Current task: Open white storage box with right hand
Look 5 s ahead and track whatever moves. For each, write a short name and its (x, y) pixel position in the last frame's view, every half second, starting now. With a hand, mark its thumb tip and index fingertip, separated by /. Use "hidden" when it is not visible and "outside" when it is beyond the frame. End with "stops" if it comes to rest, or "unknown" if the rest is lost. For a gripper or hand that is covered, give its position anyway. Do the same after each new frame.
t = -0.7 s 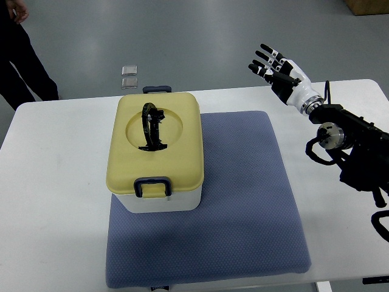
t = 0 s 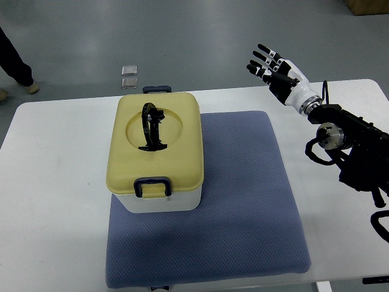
right robot hand: (249, 67)/(259, 46) (244, 71)/(254, 49) (237, 71)/(247, 47) (216, 57)/(219, 22) (170, 59)/(145, 6) (161, 86)/(108, 51) (165, 105)/(108, 88) (170, 120)/(115, 118) (169, 127)/(123, 130) (169, 130)/(135, 135) (167, 129)/(147, 133)

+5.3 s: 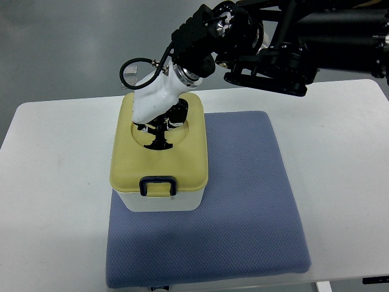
yellow lid with black handle: (159, 141) (147, 121) (140, 85) (177, 71) (235, 78) (269, 90) (280, 106) (273, 123) (255, 137) (254, 143) (255, 144)
right robot hand: (166, 127)/(152, 131) (155, 98)/(139, 103) (154, 57)/(139, 58) (193, 45)/(178, 43) (250, 57)/(234, 56) (284, 72)/(270, 70) (296, 90)/(282, 88) (289, 106)/(275, 106) (270, 121)/(257, 121) (268, 133)/(241, 116) (252, 94)/(228, 60)

